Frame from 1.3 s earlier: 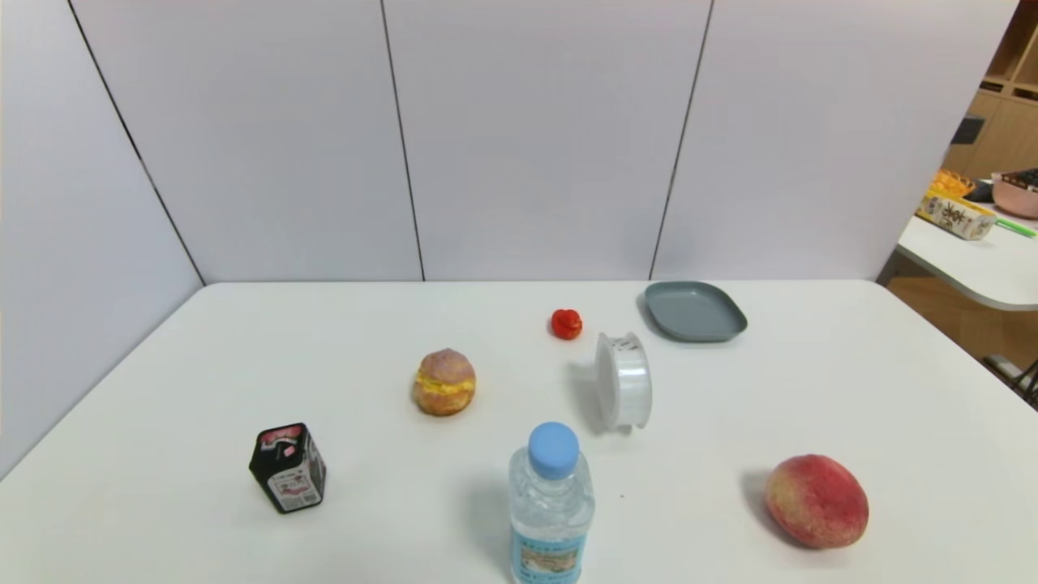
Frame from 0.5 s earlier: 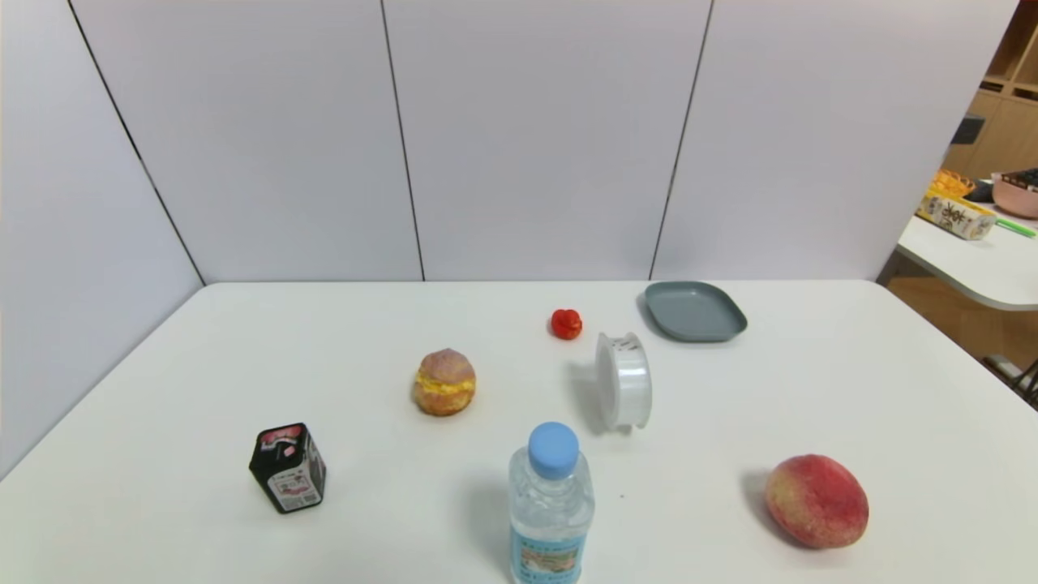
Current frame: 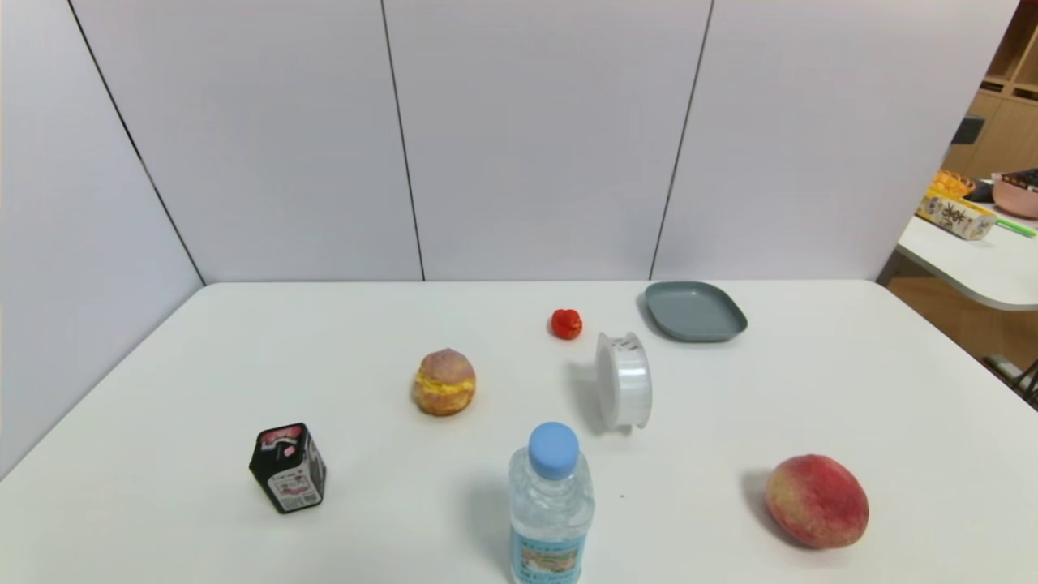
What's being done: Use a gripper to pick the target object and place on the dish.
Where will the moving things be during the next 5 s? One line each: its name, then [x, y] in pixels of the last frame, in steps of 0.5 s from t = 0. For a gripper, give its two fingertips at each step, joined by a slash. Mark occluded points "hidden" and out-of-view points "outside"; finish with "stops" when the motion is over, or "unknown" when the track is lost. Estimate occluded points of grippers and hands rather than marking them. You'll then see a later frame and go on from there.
robot's right gripper: [1027, 573]/outside outside outside outside [714, 103]/[831, 60] [593, 252]/[694, 215] [581, 295]/[680, 262] [583, 326]/[683, 308] [578, 337]/[676, 330] [576, 343]/[670, 345] [572, 362]/[661, 364]

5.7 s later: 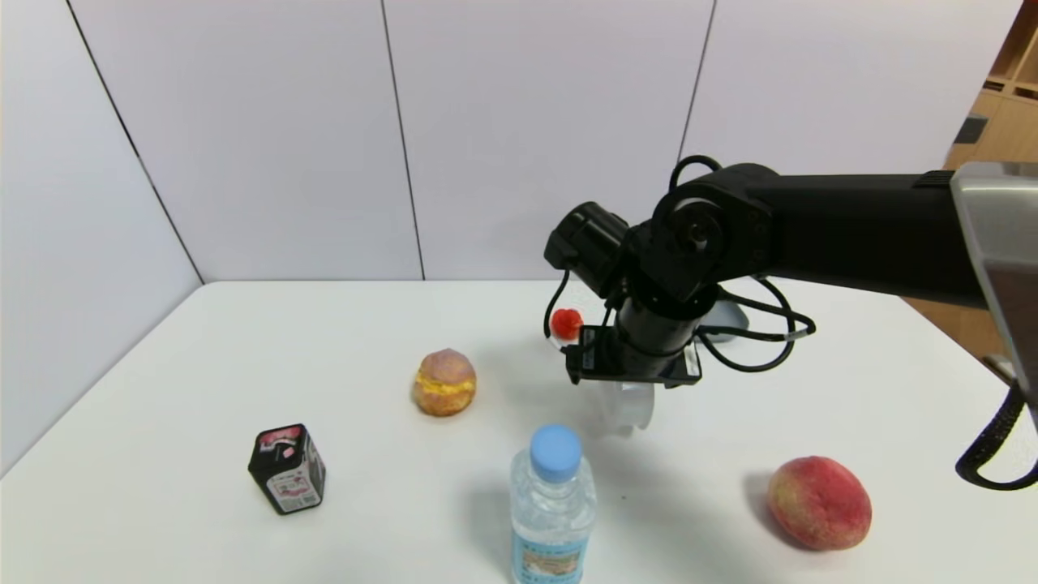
white plastic tape spool: [624, 381] [623, 380] [622, 379] [622, 367] [639, 328] [694, 268] [712, 258] [709, 267] [705, 271] [703, 276] [703, 282]
robot's right gripper: [575, 375]/[662, 375] [577, 381]/[661, 381] [595, 382]/[637, 382] [602, 380]/[629, 380] [608, 338]/[637, 337] [668, 262]/[695, 258] [697, 259]/[722, 253] [696, 279]/[719, 273] [690, 280]/[713, 275] [674, 275]/[696, 274] [686, 281]/[709, 282]

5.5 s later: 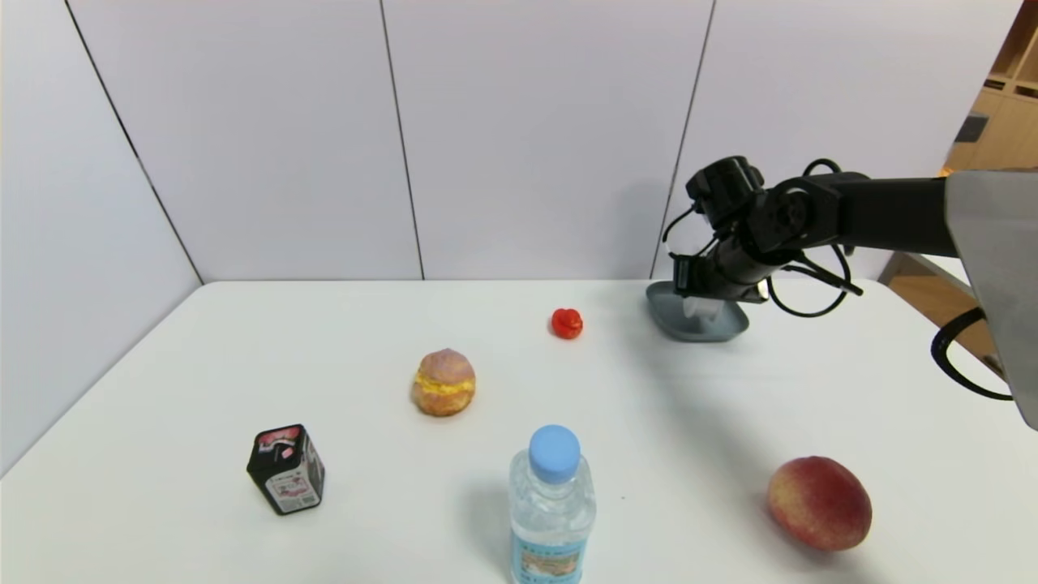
robot's right gripper: [685, 289]/[708, 290] [681, 297]/[704, 299] [684, 299]/[706, 301] [684, 300]/[707, 302] [669, 301]/[716, 305] [661, 296]/[722, 300] [662, 257]/[734, 259] [729, 147]/[827, 143] outside outside outside

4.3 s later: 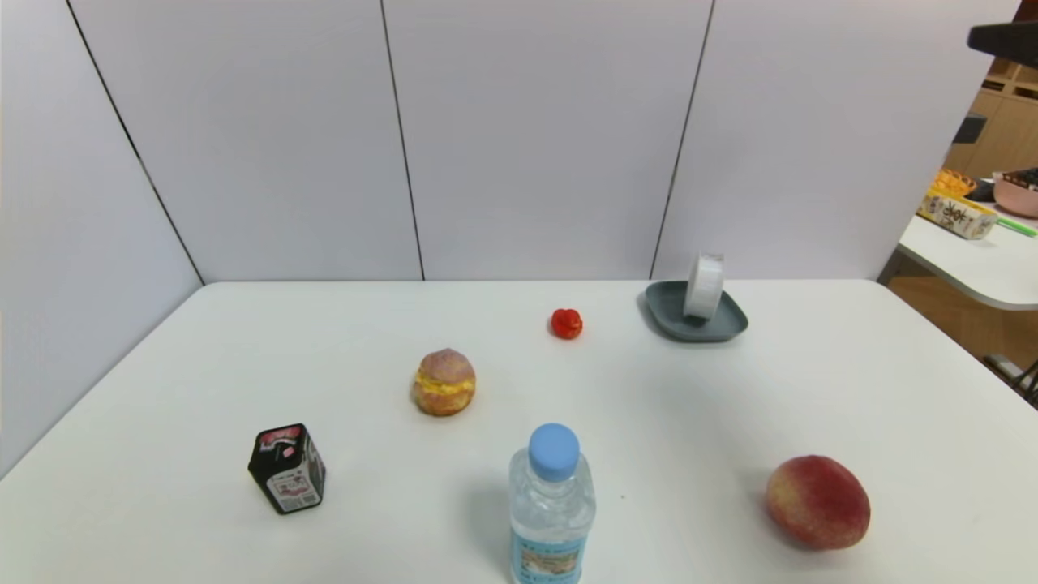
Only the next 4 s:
robot's right gripper: [980, 13]/outside outside outside outside outside outside stops

